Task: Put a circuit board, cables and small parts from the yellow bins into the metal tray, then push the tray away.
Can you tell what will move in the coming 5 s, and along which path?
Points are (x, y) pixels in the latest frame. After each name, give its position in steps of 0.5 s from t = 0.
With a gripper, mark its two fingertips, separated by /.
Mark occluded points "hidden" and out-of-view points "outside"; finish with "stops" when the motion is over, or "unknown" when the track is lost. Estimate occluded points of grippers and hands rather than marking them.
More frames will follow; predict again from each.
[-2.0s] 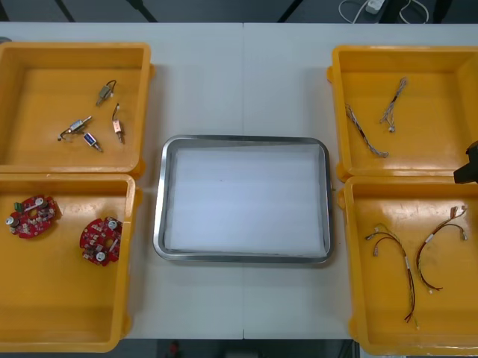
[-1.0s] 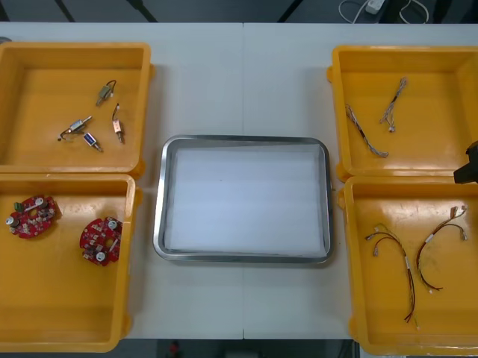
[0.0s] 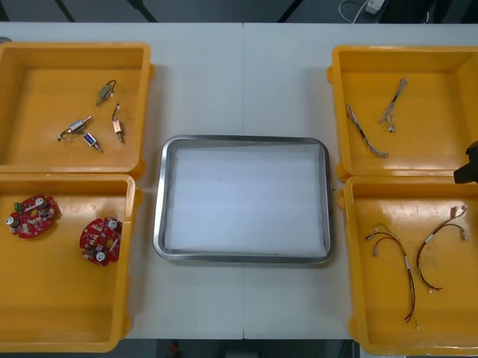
robot's left gripper: outside outside outside outside outside outside outside outside outside (1, 215)/outside (9, 214)/outside
robot's right gripper: (455, 179)/outside (455, 179)/outside (455, 179)/outside (455, 179)/outside (455, 179)/outside (455, 179)/outside (455, 191)/outside (464, 194)/outside (466, 210)/outside (441, 218)/(459, 240) (416, 231)/(433, 252)

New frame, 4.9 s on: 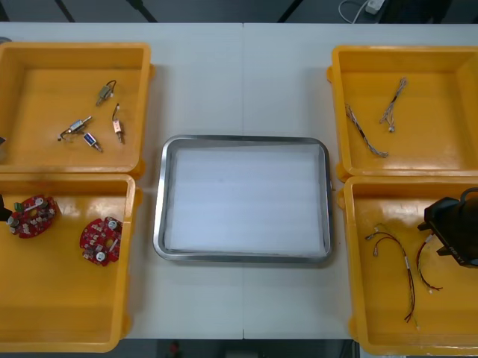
round red circuit board: (32, 216) (32, 216) (32, 216) (32, 216) (30, 217) (28, 217) (30, 215) (25, 207) (35, 201) (71, 201) (108, 204)
red, black and yellow cable: (438, 242) (436, 241) (435, 239) (433, 242) (462, 225) (468, 217) (447, 207) (434, 201) (429, 199) stops
robot's left gripper: (9, 215)/outside (9, 217)/outside (18, 220)/outside (21, 222)/outside (26, 225)/(5, 219) (20, 224)/(11, 222) (19, 225)/(13, 223) (14, 214)/(7, 212) (20, 208)/(14, 205) (54, 209)/(46, 209) (109, 221)/(100, 221)
robot's right gripper: (419, 229)/(436, 250) (411, 236)/(427, 257) (414, 240)/(419, 246) (420, 245)/(421, 246) (455, 228)/(456, 228) (464, 218)/(465, 218) (446, 219)/(447, 219) (435, 212)/(435, 212) stops

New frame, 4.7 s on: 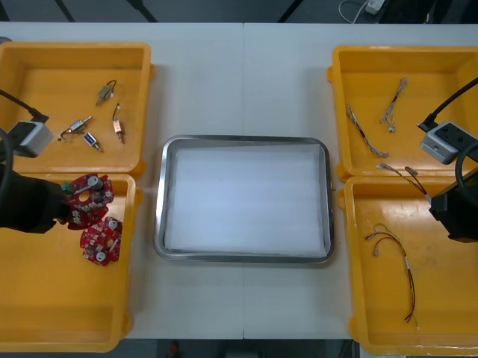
round red circuit board: (85, 201) (124, 205) (163, 209) (183, 214) (190, 218) (193, 219) (193, 221) (193, 225) stops
red, black and yellow cable: (429, 199) (429, 199) (429, 199) (429, 199) (429, 199) (429, 199) (429, 199) (427, 199) (409, 199) (352, 207) (303, 213)
robot's left gripper: (66, 212)/(58, 210) (126, 221)/(118, 223) (159, 223)/(151, 223) (172, 221)/(164, 222) (179, 225)/(171, 225) (182, 232)/(174, 232) (190, 233)/(171, 234) (191, 227)/(165, 228) (175, 188)/(148, 192) (106, 133)/(79, 139) (41, 78)/(13, 83)
robot's right gripper: (433, 213)/(433, 212) (433, 213)/(433, 212) (433, 213)/(433, 212) (433, 213)/(434, 212) (433, 213)/(434, 212) (433, 213)/(434, 212) (433, 213)/(434, 212) (433, 213)/(434, 212) (413, 210)/(414, 209) (358, 217)/(358, 216) (296, 212)/(296, 211)

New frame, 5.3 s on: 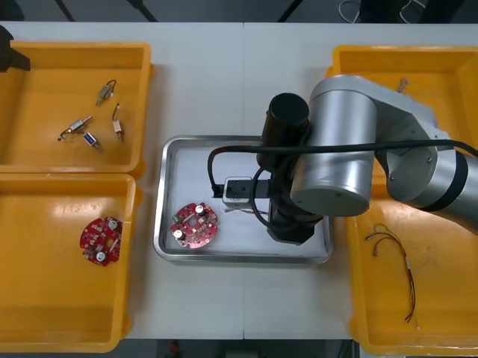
red, black and yellow cable: (273, 216) (272, 226) stops
small metal solenoid: (75, 127) (75, 127) (75, 127) (75, 127) (75, 127) (75, 127) (75, 127) (75, 126) (73, 113) (66, 95) (71, 88)
robot's left gripper: (28, 67)/(0, 67) (54, 69)/(31, 62) (61, 94)/(46, 77) (71, 113)/(60, 95) (77, 126)/(67, 108) (84, 130)/(74, 112) (84, 133)/(74, 115) (82, 130)/(79, 125) (82, 119)/(79, 114) (67, 99)/(64, 94) (77, 92)/(72, 90)
robot's right gripper: (280, 217)/(280, 217) (282, 229)/(282, 228) (277, 240)/(279, 215) (287, 207)/(293, 182) (314, 164)/(335, 150) (373, 145)/(400, 141) (416, 135)/(444, 138) (423, 105)/(450, 113) (405, 94)/(429, 102) (397, 90)/(417, 100) (393, 93)/(411, 105)

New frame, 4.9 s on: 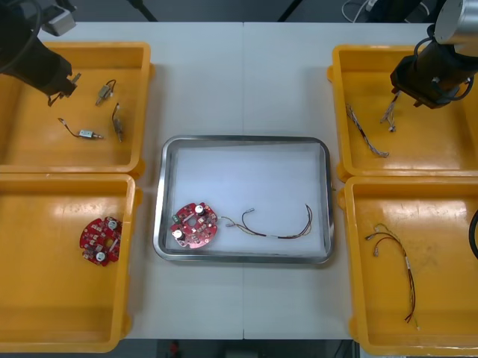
small metal solenoid: (66, 88) (90, 87) (117, 122) (155, 137) (180, 153) (190, 163) hidden hidden (197, 172) stops
thin grey and purple cable: (394, 104) (394, 104) (394, 104) (394, 104) (392, 103) (393, 101) (400, 97) (406, 96) (406, 99) (405, 102) (375, 108)
robot's left gripper: (74, 93)/(69, 90) (96, 94)/(90, 91) (118, 123)/(111, 124) (157, 138)/(150, 138) (182, 157)/(175, 157) (195, 165)/(189, 166) (197, 166)/(190, 167) (201, 171)/(192, 172) (207, 170)/(184, 172) (196, 144)/(170, 149) (145, 92)/(118, 91)
robot's right gripper: (394, 94)/(412, 106) (387, 92)/(405, 104) (382, 95)/(400, 106) (380, 100)/(398, 110) (389, 106)/(389, 106) (392, 98)/(392, 99) (401, 98)/(401, 98) (403, 94)/(404, 94) (405, 100)/(405, 100) (404, 103)/(404, 103) (388, 99)/(389, 99)

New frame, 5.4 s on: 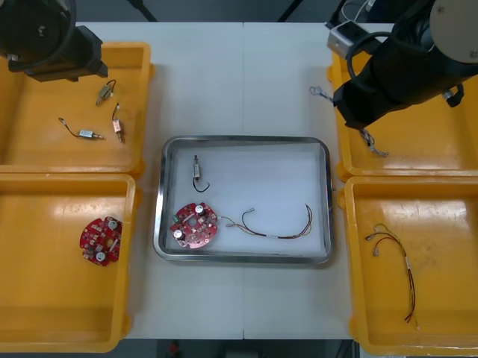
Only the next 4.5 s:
thin grey and purple cable: (346, 114) (305, 147) (285, 162) (278, 169) (273, 176) stops
robot's left gripper: (106, 75)/(80, 79) (68, 79)/(43, 86) (56, 92)/(39, 110) (70, 96)/(53, 113) (83, 116)/(68, 133) (91, 126)/(76, 143) (93, 129)/(80, 146) (93, 129)/(80, 146) (96, 132)/(82, 148) (91, 140)/(87, 145)
robot's right gripper: (346, 115)/(346, 115) (306, 156)/(306, 155) (285, 162)/(285, 161) (276, 171)/(276, 171) (268, 188)/(271, 166) (283, 171)/(293, 149) (310, 149)/(331, 133) (350, 127)/(377, 123) (412, 146)/(441, 147) (456, 181)/outside

